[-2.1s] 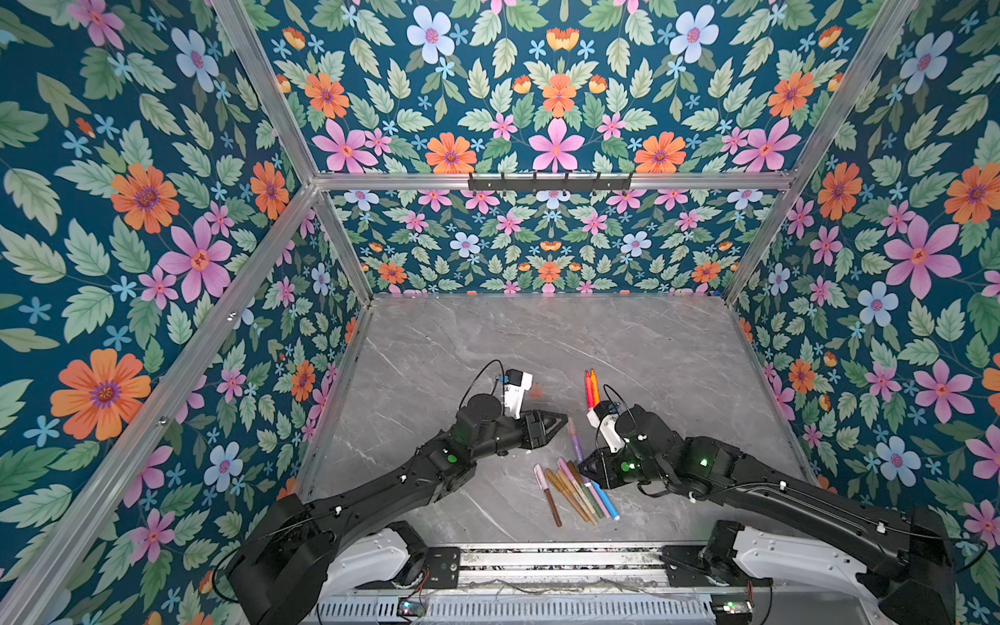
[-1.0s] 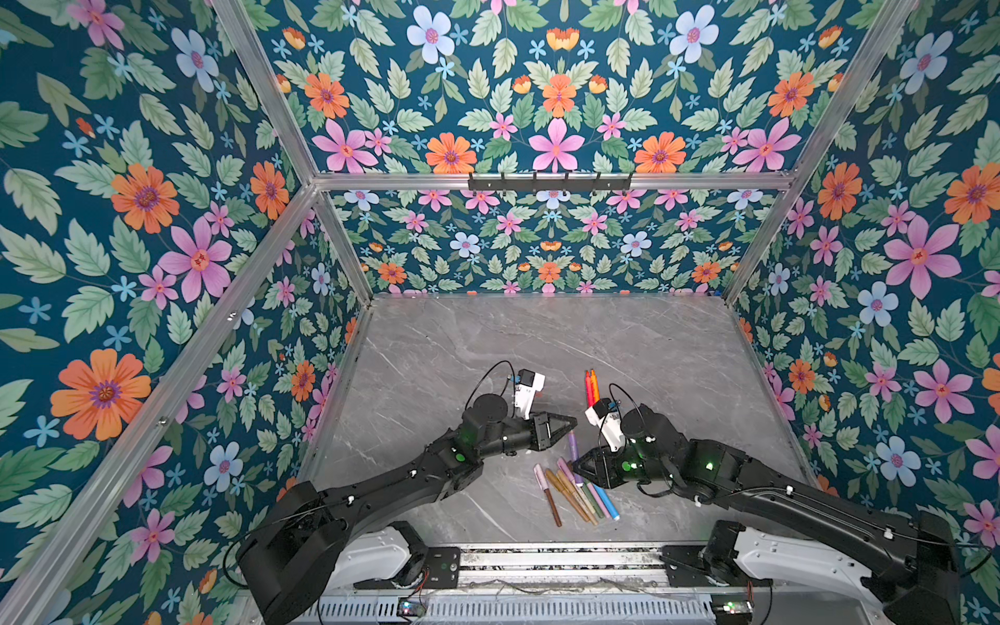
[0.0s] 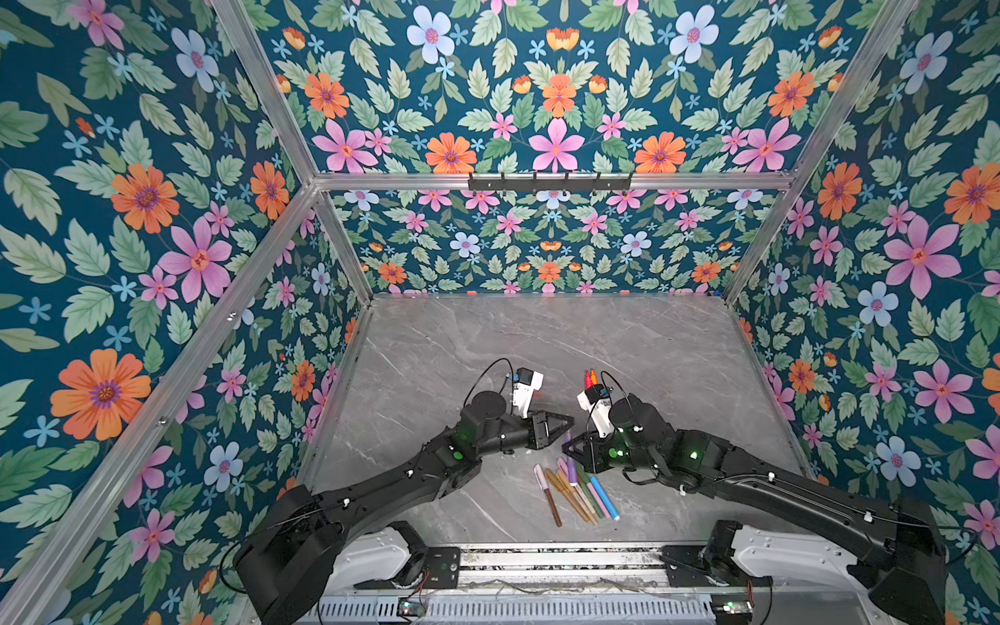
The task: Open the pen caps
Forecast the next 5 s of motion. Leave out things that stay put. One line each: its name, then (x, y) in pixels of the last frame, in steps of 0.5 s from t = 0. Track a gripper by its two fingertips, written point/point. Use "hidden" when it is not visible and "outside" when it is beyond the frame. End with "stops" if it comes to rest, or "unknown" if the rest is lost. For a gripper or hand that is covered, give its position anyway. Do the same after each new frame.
purple marker: (570, 450) (572, 465) (583, 472) (594, 470) (592, 459) (593, 459) (594, 461) (594, 461) (595, 461) (595, 461) (605, 451)
translucent purple cap: (569, 422) (544, 379) (534, 367) (529, 369) (525, 378) (526, 382) stops
robot's left gripper: (570, 418)/(572, 418) (536, 362)/(538, 362) (532, 368)/(534, 367) (526, 369)/(529, 368) (522, 378)/(525, 377) stops
robot's right gripper: (565, 449)/(567, 448) (566, 465)/(568, 465) (575, 468)/(578, 467) (590, 465)/(592, 464) (587, 456)/(589, 455) (585, 455)/(587, 454) (588, 458)/(591, 457) stops

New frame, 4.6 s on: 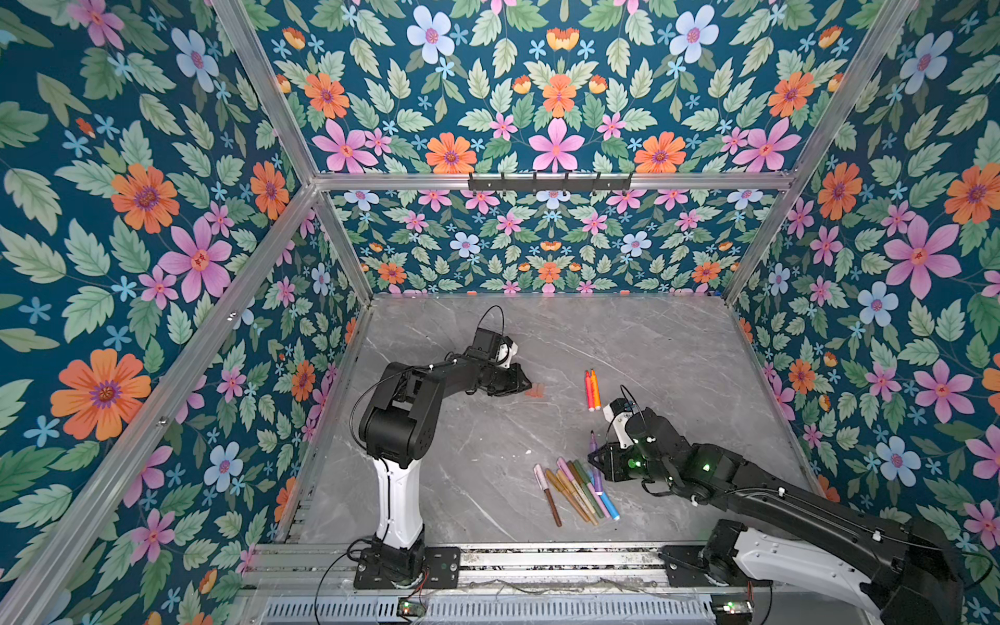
purple marker: (595, 461) (607, 448) (618, 410) (610, 391) (604, 388) stops
robot's left gripper: (524, 387)/(530, 385) (523, 376)/(529, 375) (501, 368)/(509, 368) (477, 397)/(487, 398) stops
robot's right gripper: (590, 458)/(592, 458) (597, 449)/(600, 449) (621, 405)/(623, 406) (607, 385)/(609, 386) (603, 383)/(605, 384) (601, 382)/(603, 383) (601, 382)/(603, 383) (601, 384)/(603, 385) (600, 382)/(605, 384) (603, 382)/(608, 384) (613, 400)/(615, 401)

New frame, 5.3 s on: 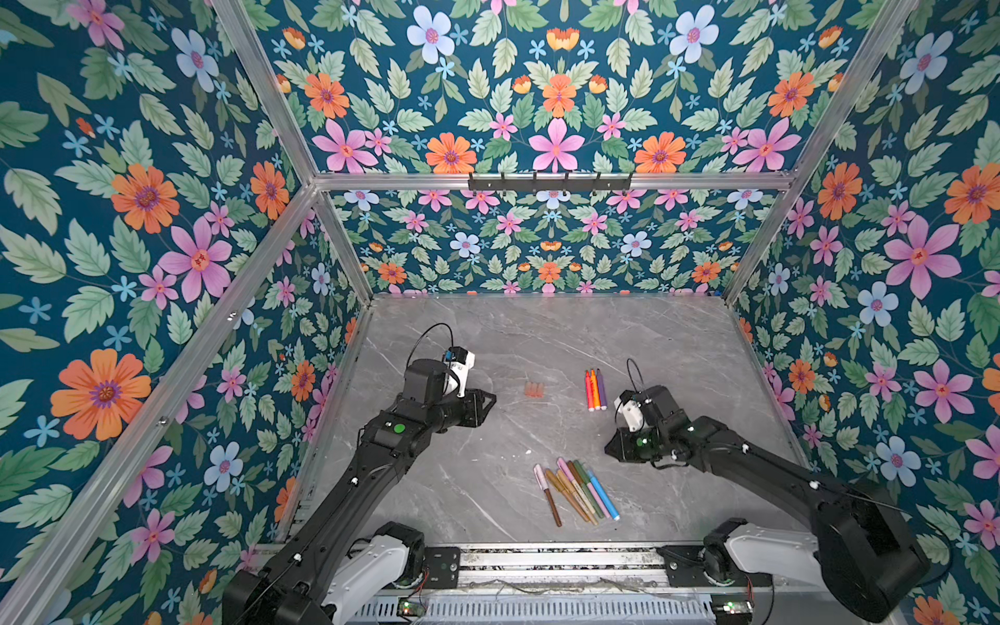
blue marker: (603, 498) (603, 498) (603, 498) (603, 497) (595, 477) (586, 464) (583, 461) (583, 460) (585, 456) (590, 458) (597, 463)
translucent blue cap: (589, 475) (589, 475) (589, 475) (589, 474) (584, 451) (577, 435) (574, 430) (576, 429) (579, 426) (566, 410) (547, 388)
robot's left gripper: (485, 398)/(496, 399) (492, 397)/(500, 396) (491, 399)/(499, 398) (492, 402)/(500, 401) (520, 414)/(529, 412) (562, 425)/(570, 423) (571, 426)/(579, 425) (577, 426)/(581, 425) (582, 424)/(583, 423) (583, 420)/(585, 419) (559, 369)/(561, 368)
robot's right gripper: (606, 449)/(610, 449) (601, 496)/(608, 495) (607, 501)/(614, 500) (611, 499)/(618, 499) (600, 483)/(603, 482) (584, 474)/(587, 473) (582, 470)/(585, 469) (581, 467)/(584, 467) (582, 461)/(589, 460) (578, 456)/(578, 456) (586, 469)/(589, 468)

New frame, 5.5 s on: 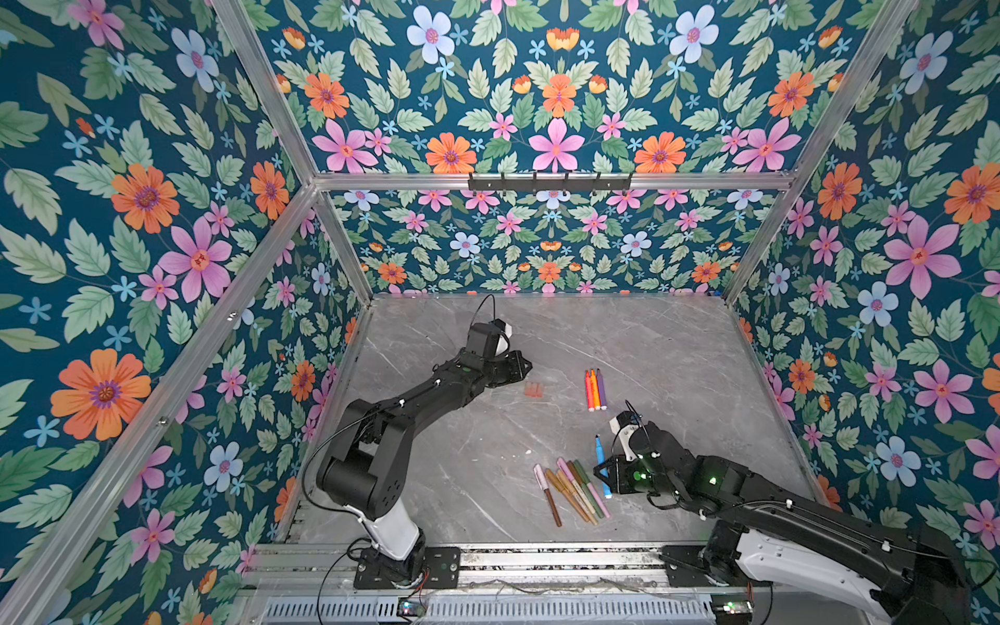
blue marker: (603, 467) (604, 466) (605, 466) (606, 467) (606, 467) (608, 467) (627, 440) (633, 410) (621, 389) (614, 389) (609, 389)
translucent blue cap: (528, 367) (520, 382) stops
robot's left gripper: (528, 367)/(531, 366) (515, 389)/(519, 388) (516, 389)/(520, 388) (516, 386)/(525, 384) (519, 383)/(528, 381) (519, 386)/(528, 383) (516, 378)/(525, 376) (498, 361)/(509, 360) (464, 402)/(480, 402) stops
robot's right gripper: (596, 471)/(598, 471) (598, 471)/(601, 471) (598, 469)/(601, 469) (599, 471)/(602, 471) (600, 471)/(603, 471) (601, 472)/(604, 472) (608, 466)/(610, 466) (631, 404)/(633, 405) (615, 392)/(617, 392) (608, 389)/(616, 392) (616, 387)/(624, 390)

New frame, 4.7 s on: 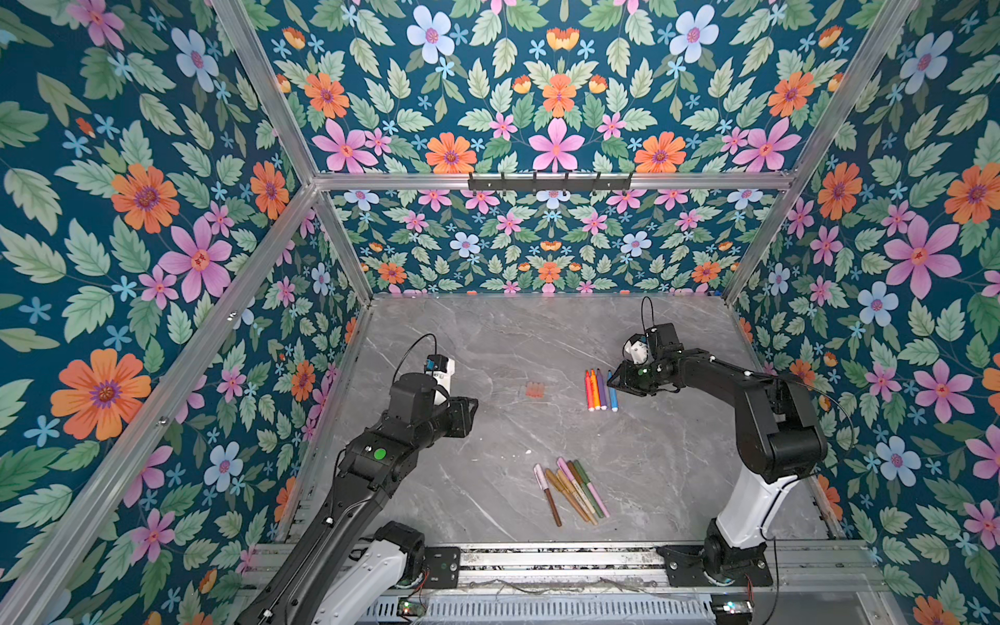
green pen cap: (580, 470) (580, 470) (580, 470) (580, 470) (580, 470) (580, 470) (580, 470) (580, 470) hidden (596, 461) (601, 459)
robot's left gripper: (462, 403)/(478, 404) (461, 404)/(477, 404) (460, 402)/(477, 403) (459, 402)/(476, 403) (459, 402)/(477, 403) (462, 404)/(479, 404) (463, 405)/(480, 405) (462, 405)/(480, 405) (464, 407)/(483, 407) (534, 432)/(551, 433) (585, 447)/(600, 448)
robot's right gripper: (609, 383)/(617, 386) (621, 415)/(629, 419) (621, 400)/(621, 400) (613, 392)/(613, 392) (622, 391)/(622, 392) (604, 486)/(609, 485) (604, 504)/(611, 503) stops

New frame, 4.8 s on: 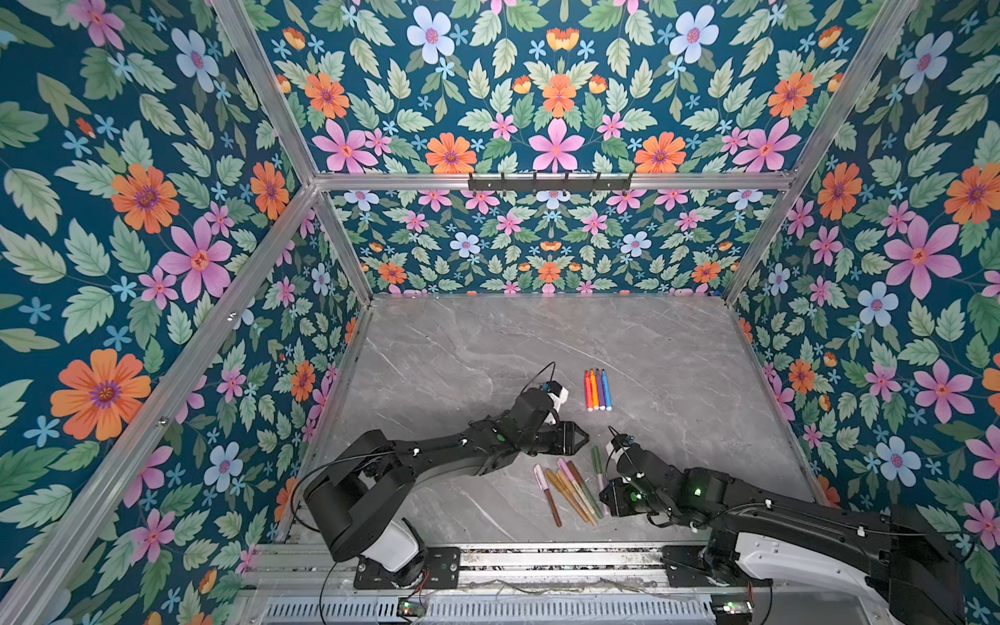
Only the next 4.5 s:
pink pen: (602, 484) (609, 484) (611, 484) (612, 486) (614, 486) (626, 486) stops
green pen cap: (597, 459) (606, 459) (609, 459) (612, 461) (596, 357) (534, 373) (516, 395) (519, 387) stops
robot's left gripper: (572, 437)/(587, 438) (596, 458)/(612, 459) (612, 459)/(612, 459) (614, 460)/(616, 460) (595, 347)/(597, 347) (534, 370)/(537, 370) (509, 399)/(511, 400) (511, 393)/(514, 393) (514, 385)/(518, 386) (512, 384)/(523, 384)
robot's right gripper: (602, 498)/(604, 497) (607, 496)/(609, 496) (608, 497)/(609, 497) (608, 496)/(613, 495) (609, 494)/(611, 494) (618, 495)/(620, 496) stops

